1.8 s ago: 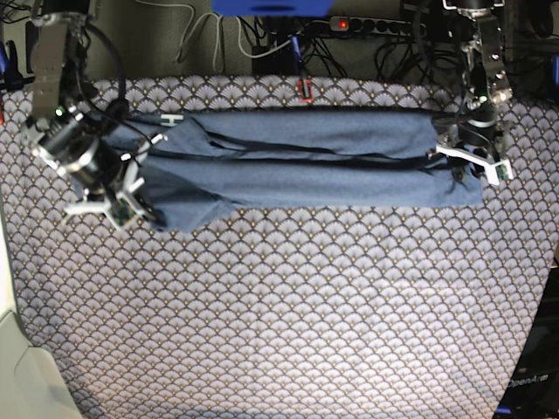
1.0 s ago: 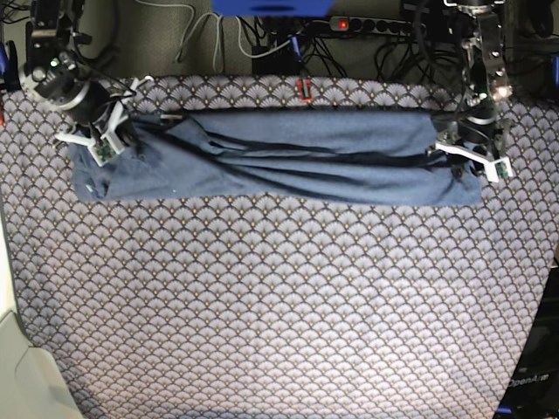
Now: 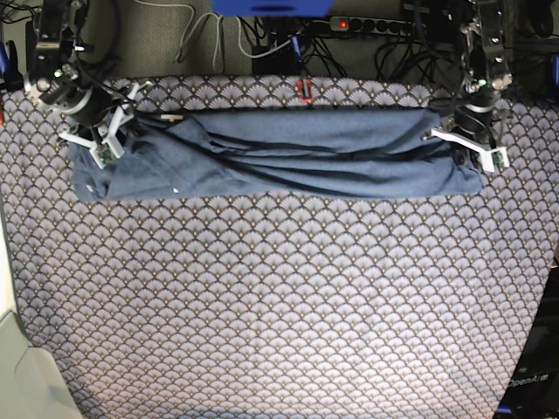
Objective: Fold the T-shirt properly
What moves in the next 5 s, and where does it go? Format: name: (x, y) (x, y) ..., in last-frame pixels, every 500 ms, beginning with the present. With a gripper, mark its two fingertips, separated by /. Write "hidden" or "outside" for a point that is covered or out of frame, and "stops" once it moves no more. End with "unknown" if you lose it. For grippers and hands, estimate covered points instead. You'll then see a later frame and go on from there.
blue T-shirt with white lettering: (277, 153) (255, 155) (234, 156) (224, 156) (222, 154) stops
robot's left gripper: (459, 159)/(455, 160) (437, 185)/(432, 186) (300, 190)/(294, 189) (259, 182)/(254, 181) (243, 181)/(222, 173) (250, 203)/(220, 193) (334, 175)/(316, 175) (336, 177)/(309, 177) stops
robot's right gripper: (141, 134)/(129, 141) (141, 134)/(129, 141) (141, 134)/(129, 141) (140, 135)/(129, 142) (140, 134)/(128, 141) (135, 136)/(123, 144) (92, 166)/(74, 175) (77, 182)/(54, 187) (74, 170)/(53, 173) (70, 170)/(47, 175) (88, 163)/(65, 167)

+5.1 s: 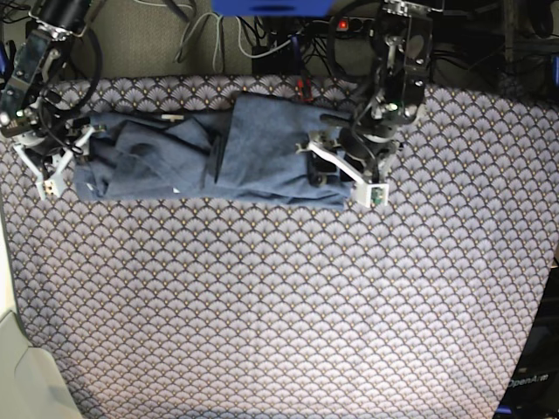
robot's left gripper: (337, 179)/(310, 180) (337, 179)/(311, 180) (339, 180)/(312, 180) (339, 180)/(312, 180) (338, 180)/(312, 181) (338, 179)/(311, 179) (339, 177)/(312, 178) (341, 179)/(314, 179) (342, 186)/(314, 186) (343, 194)/(315, 194) (345, 208)/(315, 207)
robot's right gripper: (91, 157)/(69, 161) (94, 158)/(72, 161) (93, 158)/(71, 161) (94, 157)/(91, 158) (88, 172)/(86, 173) (91, 151)/(71, 157) (90, 151)/(66, 156) (88, 153)/(65, 156) (100, 153)/(77, 155) (101, 154)/(78, 156) (105, 155)/(97, 155)

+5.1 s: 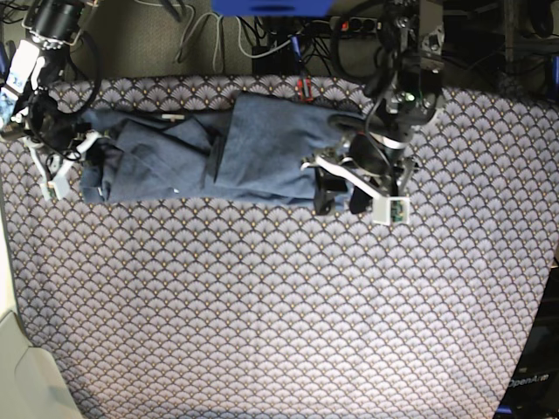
blue T-shirt with white lettering: (222, 153) (223, 152) (249, 153) (276, 155) (289, 157) (291, 156) (293, 156) (293, 156) (293, 157) (293, 157) (291, 163)
robot's left gripper: (346, 211)/(316, 211) (436, 200)/(414, 209) (512, 170)/(494, 184) (531, 163)/(514, 178) (522, 157)/(505, 171) (521, 155)/(504, 170) (519, 147)/(502, 162) (515, 140)/(498, 154) (417, 116)/(417, 117) (341, 113)/(340, 113) (339, 117)/(338, 118)
robot's right gripper: (104, 155)/(99, 155) (98, 158)/(95, 159) (175, 169)/(171, 171) (256, 173)/(252, 175) (316, 166)/(313, 169) (343, 164)/(336, 170) (358, 170)/(342, 186) (321, 152)/(308, 169) (188, 205)/(187, 206) (188, 157)/(187, 158) (188, 155)/(187, 156)

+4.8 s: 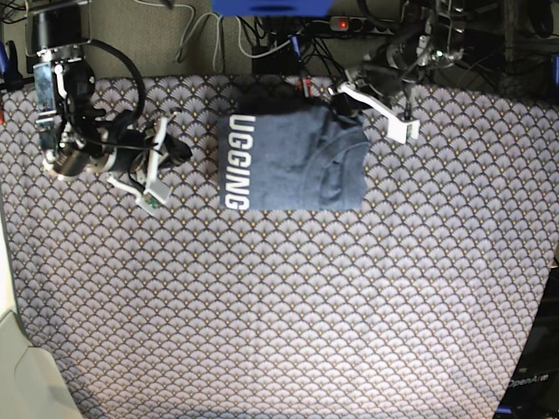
blue T-shirt with white lettering: (293, 158) (289, 169) (266, 199) stops
robot's left gripper: (337, 111)/(337, 111) (339, 142)/(339, 142) (313, 221)/(313, 222) (312, 247)/(312, 247) (474, 195)/(474, 196) (517, 140)/(517, 140) (518, 140)/(518, 140) (518, 130)/(518, 130) (520, 122)/(520, 122) (522, 121)/(522, 121) (482, 82)/(481, 82)
robot's right gripper: (188, 155)/(187, 157) (188, 155)/(187, 156) (194, 150)/(193, 151) (193, 148)/(192, 150) (257, 181)/(256, 183) (271, 177)/(270, 178) (287, 165)/(286, 166) (296, 201)/(295, 202) (241, 235)/(240, 236) (226, 242)/(225, 243) (144, 166)/(143, 167)

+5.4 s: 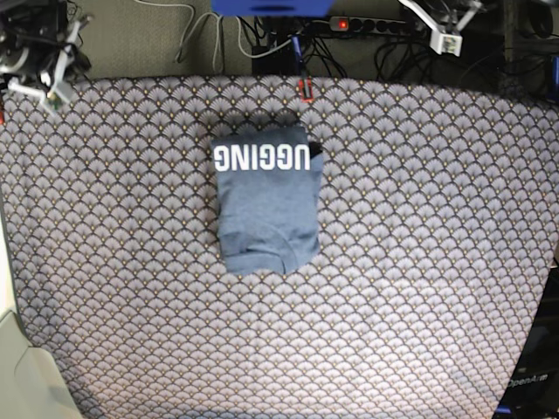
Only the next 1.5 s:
robot's left gripper: (411, 24)/(411, 24) outside outside (367, 15)/(366, 15)
robot's right gripper: (87, 67)/(86, 68) outside (175, 5)/(174, 6) (182, 24)/(181, 25)

